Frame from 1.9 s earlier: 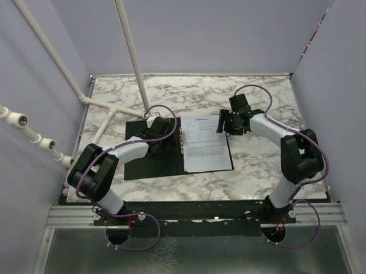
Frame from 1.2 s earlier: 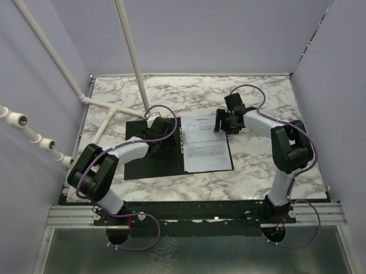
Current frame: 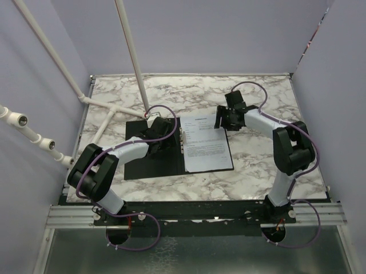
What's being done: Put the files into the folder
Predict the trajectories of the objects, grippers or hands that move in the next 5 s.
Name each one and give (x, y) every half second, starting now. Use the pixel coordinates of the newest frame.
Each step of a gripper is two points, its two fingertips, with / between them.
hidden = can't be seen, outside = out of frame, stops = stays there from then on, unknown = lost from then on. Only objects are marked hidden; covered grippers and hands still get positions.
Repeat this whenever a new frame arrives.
grey folder with black interior: (178, 147) (178, 147) (178, 147) (178, 147) (178, 147) (182, 148) (190, 152) (193, 154) stops
white printed paper sheets: (206, 143) (206, 143) (206, 143) (206, 143) (206, 143) (210, 143) (219, 146) (222, 148) stops
robot's left gripper: (156, 147)/(173, 142) (155, 147)/(173, 142) (149, 141)/(168, 137) (146, 140)/(165, 138) (145, 141)/(165, 139) (145, 141)/(165, 139) (151, 148)/(170, 147) (161, 154)/(179, 153) (162, 157)/(179, 155) (162, 154)/(180, 152) (163, 154)/(180, 151)
robot's right gripper: (215, 127)/(227, 129) (202, 125)/(213, 125) (183, 131)/(191, 130) (180, 135)/(187, 135) (183, 137)/(186, 137) (187, 138)/(188, 138) (196, 141)/(197, 141) (197, 142)/(200, 142) (196, 138)/(201, 138) (197, 140)/(200, 139) (200, 141)/(202, 141)

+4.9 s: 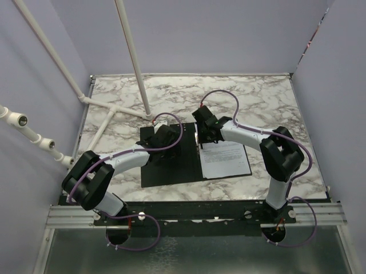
robot's left gripper: (163, 154)/(180, 151) (163, 154)/(180, 151) (163, 154)/(180, 151) (163, 154)/(180, 151) (163, 154)/(180, 151) (156, 158)/(174, 155) (155, 157)/(173, 154) (155, 154)/(173, 151) (156, 152)/(173, 150) stops
robot's right gripper: (200, 141)/(203, 141) (201, 143)/(202, 143) (201, 148)/(202, 148) (201, 143)/(204, 143) (197, 139)/(200, 139) (193, 144)/(196, 144) (195, 147)/(197, 146) (196, 148)/(197, 148) (199, 152)/(199, 152) (201, 155)/(201, 155) (202, 156)/(202, 156)

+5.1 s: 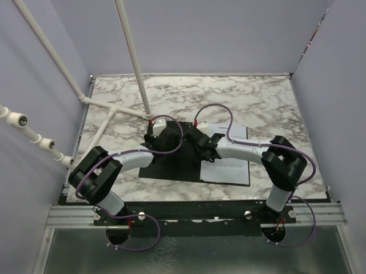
grey folder with black interior: (196, 153) (196, 153) (196, 153) (197, 153) (201, 154) (201, 154) (201, 154) (201, 154) (201, 154) (204, 154) (207, 155)
white printed paper sheets: (225, 154) (225, 154) (225, 154) (226, 154) (230, 152) (230, 152) (230, 152) (230, 152) (230, 152) (233, 153) (236, 155)
robot's left gripper: (156, 151)/(174, 148) (157, 150)/(175, 147) (158, 150)/(175, 147) (158, 150)/(175, 147) (163, 155)/(180, 152) (150, 150)/(170, 147) (140, 149)/(160, 146) (139, 148)/(159, 146) (139, 148)/(160, 146) (140, 149)/(160, 147) (140, 151)/(160, 148)
robot's right gripper: (202, 156)/(202, 156) (200, 157)/(200, 157) (199, 158)/(199, 158) (198, 157)/(198, 157) (205, 150)/(219, 149) (217, 152)/(236, 152) (201, 146)/(216, 145) (203, 149)/(213, 149) (205, 149)/(211, 149) (209, 148)/(209, 148) (213, 147)/(213, 147)

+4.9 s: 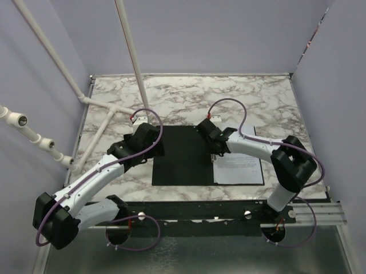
grey folder with black interior: (207, 155) (207, 155) (207, 155) (207, 155) (206, 155) (206, 155) (206, 155) (206, 156) (208, 154) (211, 151) (213, 150)
white printed paper sheets: (236, 155) (236, 155) (236, 155) (236, 154) (236, 154) (236, 154) (236, 155) (236, 156) (239, 153) (242, 150) (246, 146)
robot's left gripper: (141, 151)/(161, 149) (141, 149)/(160, 144) (142, 153)/(161, 148) (142, 152)/(161, 148) (142, 153)/(161, 148) (142, 153)/(161, 148) (143, 152)/(162, 148) (144, 152)/(162, 148) (144, 152)/(162, 148) (144, 152)/(162, 147) (156, 149)/(170, 143)
robot's right gripper: (212, 149)/(212, 149) (212, 146)/(216, 146) (209, 150)/(213, 150) (211, 149)/(212, 149) (211, 149)/(212, 149) (211, 149)/(212, 149) (210, 150)/(212, 150) (211, 151)/(211, 151) (214, 151)/(214, 151) (216, 145)/(216, 145) (221, 142)/(221, 142)

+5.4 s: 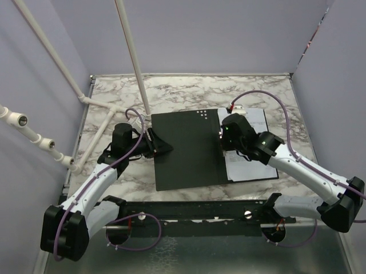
grey folder with black interior: (213, 148) (210, 152) (197, 156) (187, 159) (181, 162) (177, 163) (185, 162) (188, 162) (189, 163) (190, 166) (190, 167)
white printed paper sheets: (248, 144) (241, 151) (223, 156) (210, 161) (202, 164) (197, 165) (192, 166) (191, 166) hidden hidden hidden
robot's left gripper: (168, 149)/(172, 146) (171, 147)/(171, 147) (161, 150)/(161, 150) (152, 151)/(152, 151) (146, 151)/(146, 151) (145, 150)/(147, 150) (156, 144)/(165, 142) (177, 142)/(184, 139) (186, 153)/(194, 150) (187, 140)/(197, 137) (162, 143)/(178, 140)
robot's right gripper: (222, 141)/(222, 141) (219, 147)/(219, 147) (202, 152)/(204, 152) (204, 144)/(220, 143) (213, 154)/(230, 153) (204, 158)/(221, 158) (201, 158)/(216, 159) (201, 162)/(216, 164) (212, 163)/(227, 166) (225, 155)/(242, 159) (216, 156)/(231, 158)

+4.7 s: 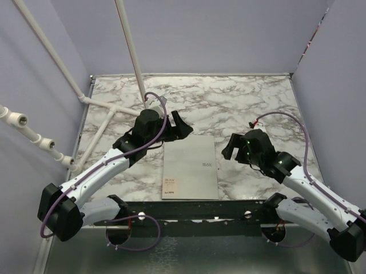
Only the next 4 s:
grey folder with black interior: (190, 167) (190, 167) (190, 167) (190, 162) (196, 155) (200, 151) stops
robot's left gripper: (179, 131)/(192, 129) (155, 155)/(170, 150) (154, 169)/(169, 164) (164, 163)/(177, 159) (173, 153)/(184, 149) (173, 152)/(187, 147) (164, 128)/(181, 126) (145, 124)/(164, 125) (136, 123)/(157, 123)
robot's right gripper: (223, 152)/(240, 155) (211, 161)/(225, 162) (203, 165)/(216, 167) (203, 159)/(215, 162) (210, 148)/(223, 153) (214, 139)/(230, 144) (230, 125)/(249, 129) (240, 126)/(260, 129) (246, 131)/(265, 132)

